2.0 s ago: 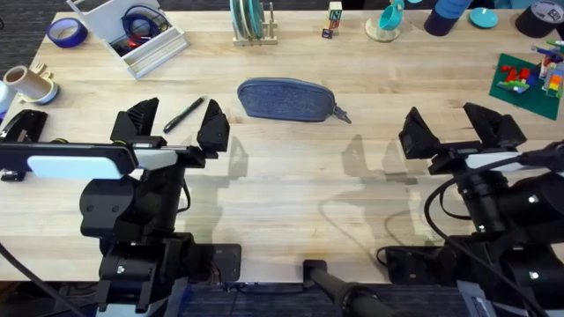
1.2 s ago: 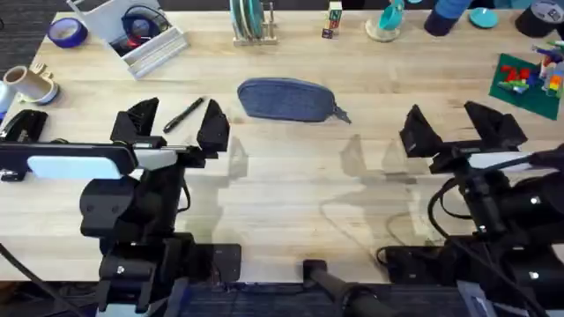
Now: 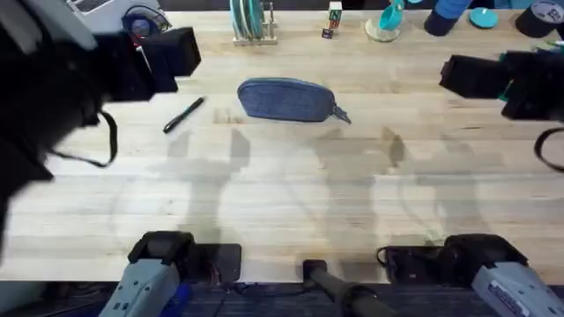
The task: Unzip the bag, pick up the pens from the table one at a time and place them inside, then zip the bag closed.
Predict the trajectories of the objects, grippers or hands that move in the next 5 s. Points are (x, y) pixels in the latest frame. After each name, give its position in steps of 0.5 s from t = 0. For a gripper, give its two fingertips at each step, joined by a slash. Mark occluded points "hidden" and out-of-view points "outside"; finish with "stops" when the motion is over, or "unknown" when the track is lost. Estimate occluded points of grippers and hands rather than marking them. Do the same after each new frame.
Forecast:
robot's left gripper: (110, 42)/(176, 37) (141, 52)/(198, 48) (151, 59)/(204, 55) (160, 31)/(209, 40) (189, 25)/(215, 44) (213, 33)/(227, 57) (225, 52)/(232, 69) (246, 61)/(252, 76) (247, 73)/(253, 94) (248, 75)/(254, 96) (252, 84)/(252, 86)
robot's right gripper: (451, 65)/(508, 69) (437, 64)/(491, 69) (429, 58)/(481, 63) (429, 57)/(481, 62) (429, 57)/(481, 62) (429, 57)/(481, 62) (429, 57)/(481, 62) (429, 57)/(481, 62) (423, 58)/(472, 63) stops

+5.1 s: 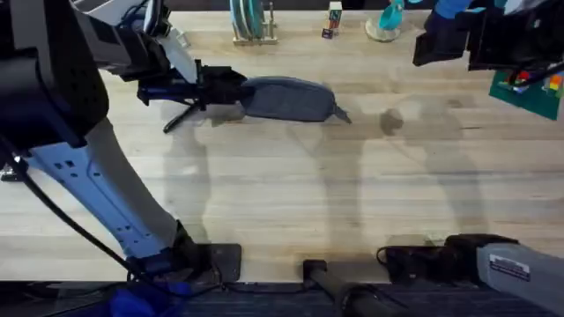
robot's right gripper: (421, 59)/(470, 64) (421, 61)/(470, 66) (412, 66)/(459, 62) (397, 76)/(434, 57) (386, 97)/(412, 72) (364, 99)/(381, 77) (352, 104)/(364, 82) (344, 108)/(354, 86) (337, 114)/(346, 93) (331, 119)/(339, 99) (333, 118)/(338, 104)

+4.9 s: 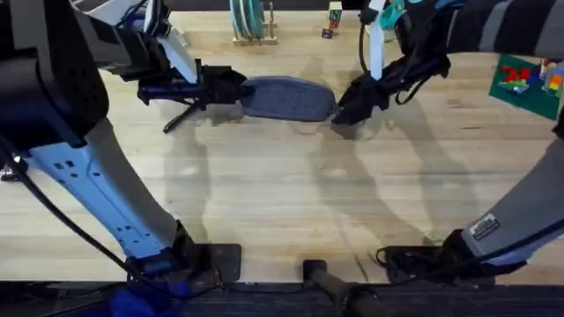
robot's right gripper: (333, 118)/(338, 104) (335, 113)/(336, 110) (336, 112)/(336, 112) (338, 108)/(338, 108) (338, 99)/(338, 98) (333, 87)/(333, 86) (322, 81)/(322, 81) (302, 75)/(302, 75) (280, 71)/(280, 70) (270, 69)/(270, 69) (258, 70)/(258, 70)

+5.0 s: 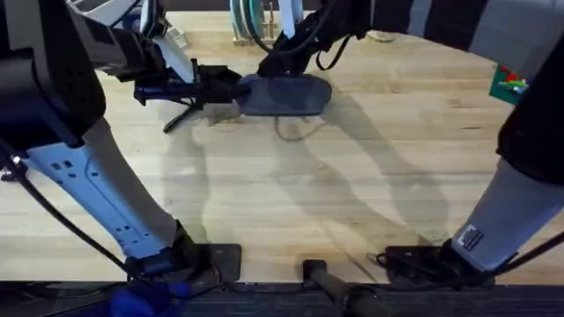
robot's left gripper: (249, 84)/(249, 84) (248, 84)/(248, 84) (248, 84)/(248, 84) (248, 84)/(248, 84) (247, 70)/(254, 95) (246, 68)/(253, 93) (230, 57)/(241, 87) (206, 21)/(224, 58) (184, 7)/(211, 28) (170, 18)/(213, 27) (171, 48)/(222, 58)
robot's right gripper: (258, 70)/(258, 70) (252, 68)/(252, 68) (248, 69)/(248, 69) (247, 70)/(248, 69) (222, 96)/(240, 75) (236, 88)/(255, 68) (254, 68)/(278, 47) (265, 57)/(293, 33) (307, 42)/(338, 21) (319, 44)/(350, 22) (323, 48)/(354, 25)

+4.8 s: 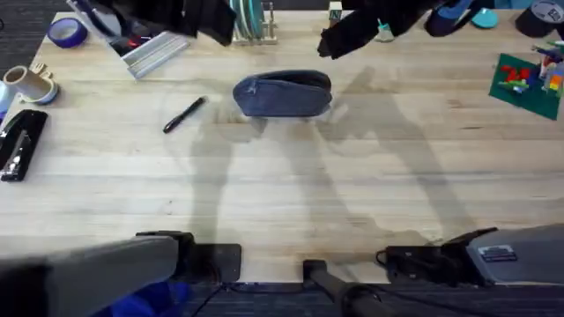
robot's left gripper: (173, 27)/(223, 37) (163, 54)/(218, 63) (163, 54)/(217, 63) (163, 54)/(217, 63) (163, 53)/(217, 63) (163, 53)/(217, 63) (163, 53)/(217, 63) (169, 58)/(221, 67) stops
robot's right gripper: (321, 48)/(352, 26) (336, 45)/(345, 37) (342, 45)/(342, 45) (340, 47)/(340, 47) (330, 60)/(330, 60) (322, 72)/(322, 72) (315, 81)/(315, 81) (310, 87)/(310, 87) (307, 94)/(307, 94) (306, 109)/(305, 79) (306, 108)/(305, 79)

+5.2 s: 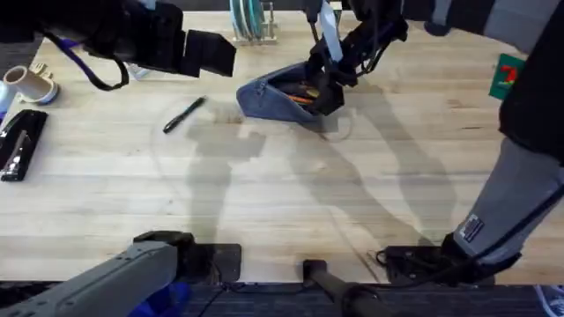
robot's left gripper: (170, 59)/(222, 67) (170, 58)/(222, 66) (170, 58)/(222, 66) (170, 58)/(222, 66) (170, 58)/(222, 66) (170, 60)/(222, 68) (167, 77)/(218, 85) (145, 75)/(196, 92) (122, 66)/(167, 98) (145, 77)/(177, 103) (169, 96)/(192, 116)
robot's right gripper: (306, 108)/(305, 79) (306, 92)/(308, 58) (317, 69)/(323, 29) (349, 58)/(367, 27) (371, 47)/(396, 5) (384, 89)/(418, 47) (377, 113)/(410, 78) stops

